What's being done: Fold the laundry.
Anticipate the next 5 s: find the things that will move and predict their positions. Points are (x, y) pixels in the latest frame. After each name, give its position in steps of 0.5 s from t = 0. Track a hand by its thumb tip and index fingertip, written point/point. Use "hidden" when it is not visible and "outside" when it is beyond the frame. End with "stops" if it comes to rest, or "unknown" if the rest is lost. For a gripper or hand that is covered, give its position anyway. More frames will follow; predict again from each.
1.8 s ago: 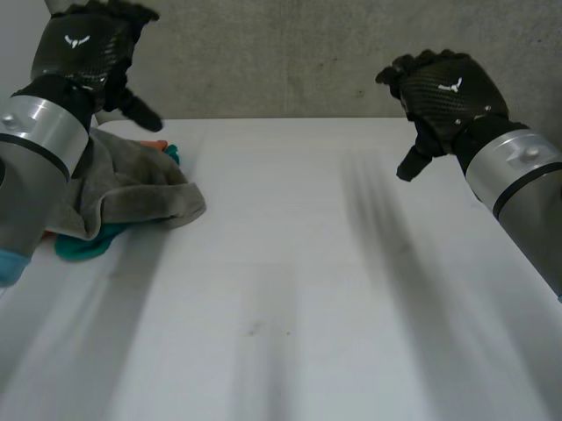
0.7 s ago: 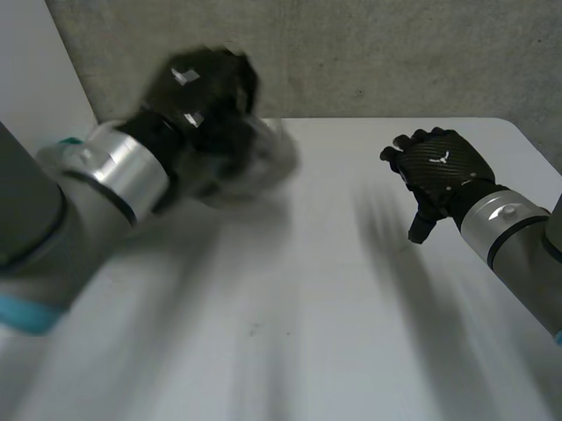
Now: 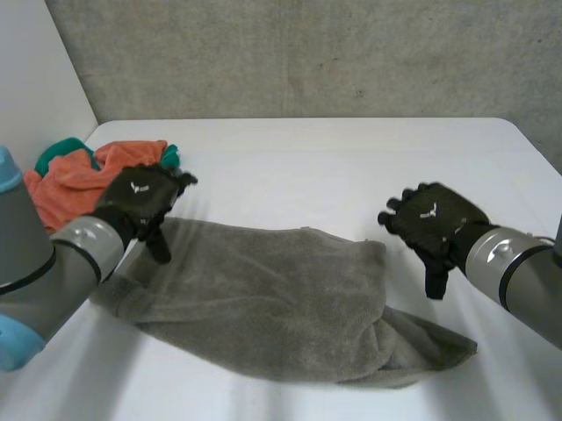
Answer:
grey towel: (278, 301) (278, 301) (289, 306) (296, 297) (289, 294) (280, 290) (272, 269) (270, 256) (276, 255) (279, 256) (274, 239)
left black-gloved robot hand: (165, 260)/(194, 180) (165, 309)/(191, 253) (169, 288)/(191, 253) (179, 225)/(189, 198) (181, 218)/(189, 193) (180, 223)/(189, 201) (177, 220)/(186, 197) (171, 236)/(183, 205) (158, 281)/(179, 230) (162, 268)/(175, 236) (125, 205)/(139, 176)
right black-gloved robot hand: (435, 296)/(381, 218) (428, 379)/(372, 297) (424, 316)/(384, 262) (423, 283)/(387, 228) (420, 344)/(383, 285) (416, 386)/(380, 329) (407, 278)/(381, 239) (404, 219)/(384, 189) (411, 233)/(391, 200) (412, 244)/(393, 211) (483, 208)/(448, 170)

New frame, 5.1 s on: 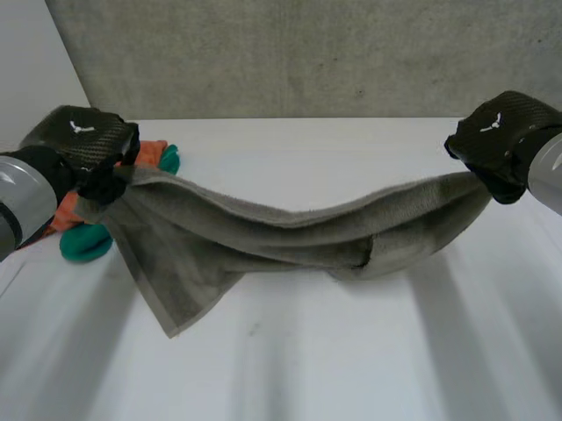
grey towel: (272, 235) (294, 97) (307, 131) (313, 233) (315, 239) (316, 237) (316, 237) (319, 240) (322, 243) (322, 246) (319, 249)
left black-gloved robot hand: (116, 190)/(130, 161) (126, 68)/(139, 52) (149, 146)/(163, 128) (171, 261)/(185, 236) (174, 220)/(185, 193) (191, 223)/(211, 156) (188, 261)/(212, 188) (181, 257)/(204, 181) (173, 253)/(196, 174) (195, 248)/(220, 167) (214, 247)/(240, 167)
right black-gloved robot hand: (501, 198)/(462, 160) outside outside (475, 258)/(449, 229) (450, 205)/(432, 180) (450, 179)/(436, 111) (470, 272)/(453, 225) (394, 266)/(366, 224) (318, 260)/(278, 223) (332, 274)/(294, 217) (406, 274)/(380, 231)

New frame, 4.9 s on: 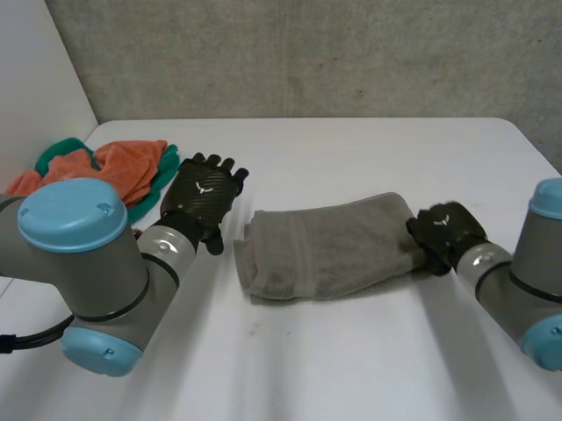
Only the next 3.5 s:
grey towel: (327, 248) (289, 254) (291, 256) (296, 255) (312, 244) (329, 233) (370, 218) (510, 191)
left black-gloved robot hand: (217, 252)/(245, 173) (201, 230)/(220, 145) (232, 258)/(254, 179) (258, 277)/(284, 202) (267, 258)/(306, 179) (276, 239)/(327, 156) (283, 225)/(344, 137) (284, 226)/(346, 138)
right black-gloved robot hand: (437, 271)/(414, 234) (283, 288)/(241, 218) (318, 282)/(286, 214) (349, 273)/(326, 209) (358, 255)/(341, 201) (367, 236)/(357, 193) (374, 221)/(369, 186) outside

